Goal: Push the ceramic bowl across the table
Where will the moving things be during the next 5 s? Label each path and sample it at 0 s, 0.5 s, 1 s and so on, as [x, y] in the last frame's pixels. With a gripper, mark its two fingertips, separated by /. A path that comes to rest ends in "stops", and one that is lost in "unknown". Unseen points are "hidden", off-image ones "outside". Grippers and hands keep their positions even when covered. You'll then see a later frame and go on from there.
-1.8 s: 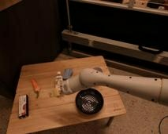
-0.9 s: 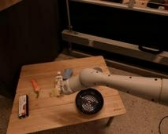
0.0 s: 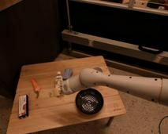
robot's right gripper: [48, 95]/[55, 92] [49, 95]/[56, 92] [67, 92]/[75, 90] [90, 98]/[96, 99] [98, 103]/[105, 105] [98, 103]/[105, 105] [98, 100]/[105, 103] [107, 100]/[115, 105] [108, 104]/[108, 105] [105, 105]/[105, 106] [101, 106]/[102, 106]

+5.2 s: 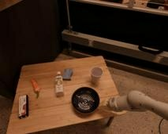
black ceramic bowl: [86, 100] [78, 98] [71, 95] [65, 93] [58, 90] [52, 87] [48, 85] stops
clear plastic bottle: [59, 85] [58, 85] [57, 84] [53, 83] [50, 79] [49, 75] [49, 72] stops
robot's right gripper: [100, 105]/[100, 106] [93, 103]/[93, 103] [85, 99]/[86, 99] [77, 98]/[78, 98] [69, 97]/[70, 97] [62, 94]/[62, 94] [56, 91]/[57, 92] [48, 84]/[49, 85] [55, 83]/[56, 83] [70, 90]/[70, 90] [69, 93]/[69, 94]

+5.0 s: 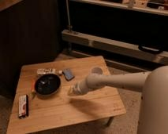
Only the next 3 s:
black ceramic bowl: [48, 85] [48, 85] [48, 85] [47, 84] [46, 83] [44, 82] [43, 81]
clear plastic bottle: [49, 72] [49, 72] [49, 72] [49, 72] [49, 71] [49, 69] [49, 68]
orange carrot: [34, 88] [34, 88] [34, 88] [34, 88] [33, 89] [32, 89] [31, 89]
robot's right gripper: [69, 93]/[69, 94] [59, 94]/[60, 94] [58, 95]/[59, 95] [56, 94]/[57, 94] [54, 93]/[55, 93] [51, 92]/[52, 92] [48, 90]/[49, 90]

